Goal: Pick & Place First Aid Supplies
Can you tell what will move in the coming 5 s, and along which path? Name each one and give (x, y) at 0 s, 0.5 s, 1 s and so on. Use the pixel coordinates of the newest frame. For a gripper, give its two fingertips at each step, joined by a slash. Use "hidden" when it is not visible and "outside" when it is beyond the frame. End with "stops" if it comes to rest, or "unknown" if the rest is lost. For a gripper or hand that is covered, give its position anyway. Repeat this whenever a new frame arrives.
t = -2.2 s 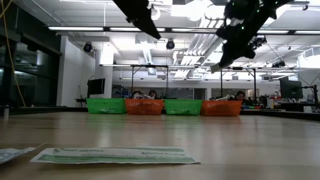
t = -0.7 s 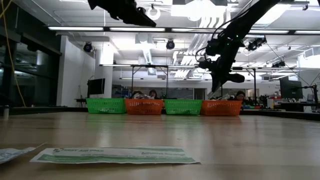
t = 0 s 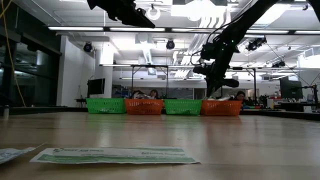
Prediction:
robot's left gripper: (154, 27)/(150, 26) (154, 27)/(150, 26) (154, 28)/(150, 27) (153, 30)/(149, 28) (137, 42)/(130, 38) (128, 29)/(117, 22) (44, 17)/outside outside outside outside outside
robot's right gripper: (209, 97)/(209, 97) (209, 97)/(211, 97) (209, 87)/(213, 88) (203, 66)/(206, 68) (203, 40)/(205, 43) (209, 27)/(211, 30) (211, 18)/(211, 22) (211, 12)/(211, 17) (212, 8)/(212, 13) (213, 8)/(213, 13) (215, 9)/(215, 15)

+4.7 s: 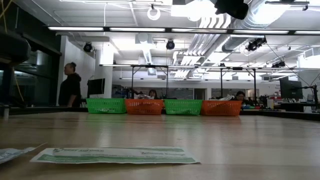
green and white adhesive bandage packet: (115, 156) (115, 156) (115, 156) (138, 156) (156, 156) stops
blue and white alcohol wipe packet: (6, 156) (6, 156) (6, 156) (23, 157) (35, 158) stops
small white sachet: hidden hidden hidden hidden hidden hidden hidden hidden hidden (145, 78) (142, 98)
robot's left gripper: outside outside outside (9, 85)/(8, 85) outside outside outside outside (157, 23)/(157, 23) (139, 80)/(139, 80) (139, 98)/(139, 98)
robot's right gripper: (215, 9)/(215, 14) (215, 9)/(215, 15) (216, 6)/(216, 12) (219, 2)/(218, 8) outside outside outside outside outside outside outside

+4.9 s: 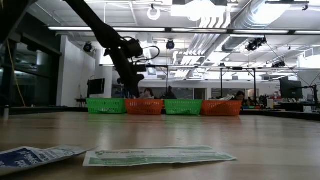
robot's left gripper: (138, 96)/(138, 96) (141, 96)/(141, 96) (134, 96)/(134, 96) (134, 93)/(136, 93) (136, 71)/(136, 71) (129, 26)/(128, 26) outside outside outside outside outside
robot's right gripper: outside outside outside outside outside outside outside (221, 33)/(195, 51) (191, 91)/(171, 98) (205, 134)/(185, 129) outside/(212, 179)

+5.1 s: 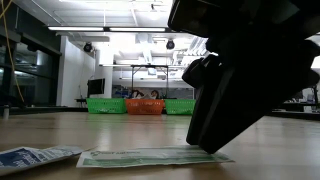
green and white adhesive bandage packet: (153, 157) (153, 150) (176, 139) (190, 108) (195, 62) (209, 58) (222, 71) (220, 82) (215, 93) (217, 98) (218, 99)
robot's right gripper: outside outside (222, 157)/(221, 157) (202, 89)/(201, 89) (208, 57)/(208, 57) (219, 50)/(219, 50) (230, 65)/(230, 65) (227, 73)/(227, 73) (223, 88)/(223, 88) (222, 89)/(222, 89) (221, 85)/(223, 84)

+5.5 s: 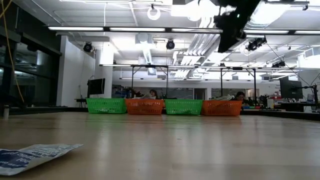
blue and white alcohol wipe packet: (29, 157) (29, 157) (29, 157) (28, 156) (24, 152) (22, 149) (71, 121) hidden hidden hidden (126, 22)
robot's left gripper: outside outside (99, 55)/(57, 52) (113, 114)/(69, 118) (101, 158)/(59, 160) outside (79, 145)/(79, 145) (136, 37)/(136, 37) outside outside (122, 13)/(122, 13)
robot's right gripper: (219, 56)/(221, 56) (218, 28)/(219, 31) (223, 7)/(222, 13) outside/(229, 1) outside outside outside outside/(229, 1) outside/(228, 1) outside/(226, 4) (225, 3)/(225, 7)

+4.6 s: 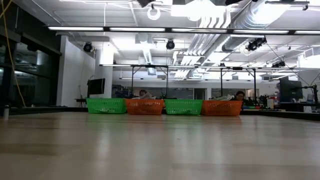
blue and white alcohol wipe packet: hidden (126, 22) (125, 56) (122, 78) (117, 90) (116, 94) (118, 91) (115, 92) (112, 93) hidden hidden
robot's left gripper: outside (119, 18)/(119, 18) (125, 50)/(125, 50) (113, 79)/(113, 79) (108, 89)/(108, 89) (110, 94)/(110, 93) (112, 88)/(118, 85) (105, 92)/(110, 90) (107, 91)/(107, 92) (106, 89)/(107, 93) (117, 60)/(121, 59)
robot's right gripper: (226, 1)/(226, 5) (225, 4)/(225, 8) (220, 12)/(222, 14) (221, 19)/(224, 21) (220, 20)/(224, 21) (221, 20)/(224, 22) (219, 17)/(221, 20) (219, 14)/(221, 18) (218, 13)/(221, 17) (219, 14)/(221, 18) (230, 16)/(231, 21)

